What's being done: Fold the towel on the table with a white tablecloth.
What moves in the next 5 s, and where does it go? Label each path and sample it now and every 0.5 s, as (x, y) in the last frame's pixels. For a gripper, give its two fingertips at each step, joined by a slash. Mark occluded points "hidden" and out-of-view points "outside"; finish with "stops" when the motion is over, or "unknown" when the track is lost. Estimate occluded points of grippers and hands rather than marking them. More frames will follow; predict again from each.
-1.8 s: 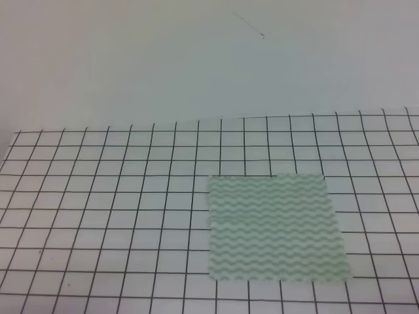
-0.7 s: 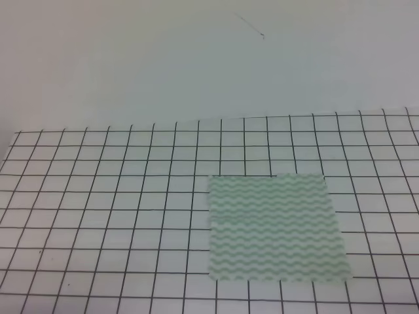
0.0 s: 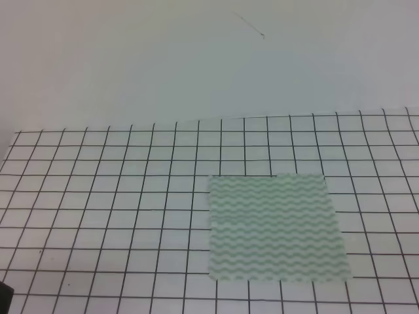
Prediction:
robot's left gripper: outside outside outside (34, 253)/(34, 253) (81, 249)/(81, 249) (110, 233)/(110, 233) (123, 216)/(123, 216) (114, 218)/(126, 220) (107, 221)/(134, 226) (108, 226)/(135, 230) (109, 228)/(136, 233)
robot's right gripper: outside outside outside outside (390, 252)/(401, 247) (349, 232)/(370, 226) (329, 261)/(357, 259) (333, 276)/(363, 278) (332, 276)/(362, 278) (324, 257)/(352, 259) (334, 271)/(365, 272)

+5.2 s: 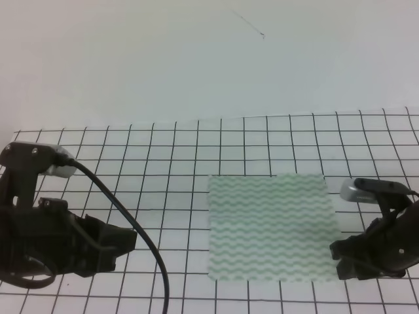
green wavy-striped towel: (276, 229) (272, 228) (271, 228) (270, 214) (269, 203) (271, 196) stops
robot's left gripper: (109, 228)/(136, 233) (109, 228)/(136, 233) (109, 227)/(136, 232) (108, 226)/(135, 231) (109, 235)/(136, 241) (109, 238)/(136, 244) (109, 238)/(136, 244) (127, 212)/(152, 214) (179, 171)/(197, 175) (207, 185)/(222, 188) (224, 188)/(240, 193)
robot's right gripper: (334, 272)/(365, 274) (325, 271)/(353, 274) (331, 267)/(340, 268) (322, 224)/(323, 224) (313, 185)/(314, 185) (318, 177)/(321, 178) (305, 161)/(332, 165) (295, 174)/(318, 166) (297, 189)/(315, 178) stops

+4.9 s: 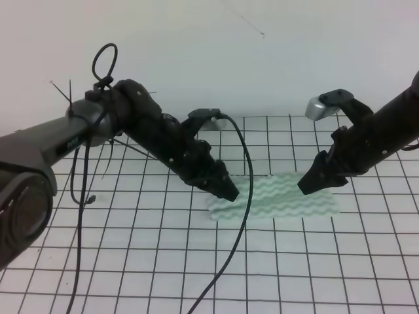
robot's left gripper: (223, 193)/(238, 197) (224, 173)/(240, 179) (231, 186)/(246, 191) (242, 182)/(250, 184) (229, 181)/(233, 183) (224, 180)/(237, 188) (229, 188)/(243, 195) (237, 187)/(238, 187) (239, 175)/(239, 175) (236, 177)/(236, 177) (238, 176)/(241, 178)
robot's right gripper: (298, 192)/(316, 180) (298, 192)/(316, 181) (298, 193)/(316, 181) (298, 192)/(316, 181) (298, 192)/(315, 180) (298, 192)/(315, 181) (298, 192)/(315, 181) (298, 192)/(315, 181) (298, 192)/(315, 181) (298, 193)/(315, 182) (301, 181)/(323, 172)

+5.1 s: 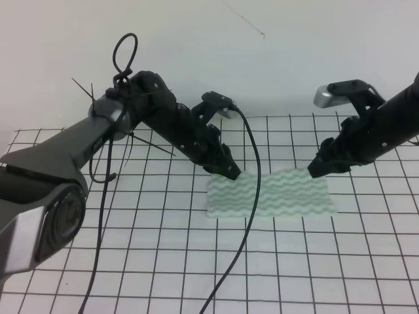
robot's left gripper: (237, 175)/(243, 179) (234, 167)/(247, 175) (234, 164)/(248, 172) (234, 164)/(247, 172) (234, 164)/(247, 172) (234, 164)/(247, 172) (234, 163)/(248, 171) (234, 163)/(248, 171) (234, 163)/(248, 171) (234, 162)/(248, 170) (225, 136)/(239, 143)
robot's right gripper: (303, 177)/(327, 169) (309, 183)/(336, 178) (310, 195)/(335, 191) (308, 191)/(329, 188) (313, 190)/(327, 188) (322, 185)/(323, 184) (319, 180)/(322, 179) (312, 182)/(335, 179) (309, 189)/(330, 187) (312, 188)/(319, 188) (306, 171)/(306, 171)

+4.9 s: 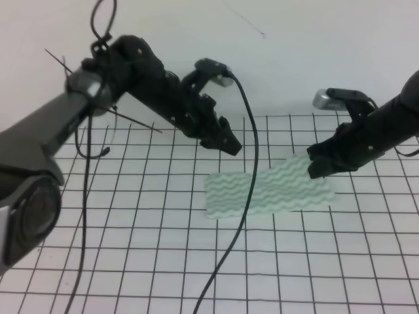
green wavy-striped towel: (270, 189) (252, 191) (240, 194) stops
robot's left gripper: (229, 145)/(243, 153) (195, 86)/(210, 92) (181, 68)/(197, 73) (181, 68)/(196, 73) (179, 68)/(195, 74) stops
robot's right gripper: (311, 175)/(311, 175) (272, 169)/(272, 169) (232, 179)/(236, 179) (204, 175)/(219, 174) (237, 160)/(248, 158) (240, 180)/(241, 180) (218, 190)/(219, 189) (222, 183)/(229, 179) (210, 188)/(219, 183) (213, 181)/(234, 169) (219, 194)/(235, 186)

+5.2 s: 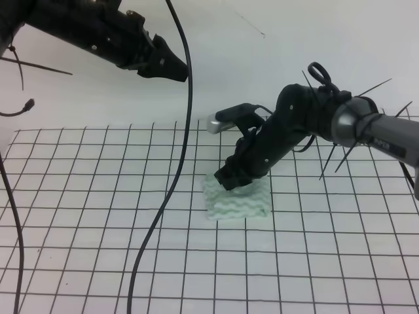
green wavy-striped towel: (237, 196) (235, 198) (234, 201) (232, 197) (233, 194) (229, 197) (222, 200) stops
robot's left gripper: (177, 70)/(193, 76) (178, 75)/(194, 80) (181, 82)/(197, 86) (181, 81)/(197, 85) (182, 82)/(197, 86) (182, 82)/(197, 86) (179, 80)/(195, 83) (158, 70)/(161, 72) (174, 111)/(174, 112) (220, 164)/(220, 164) (223, 205)/(223, 205)
robot's right gripper: (221, 190)/(231, 185) (212, 182)/(216, 180) (199, 194)/(207, 190) (209, 177)/(225, 168) (265, 167)/(266, 167) (254, 205)/(254, 204) (259, 182)/(259, 181) (262, 97)/(263, 96) (266, 115)/(267, 114) (247, 165)/(247, 165) (246, 189)/(246, 188)

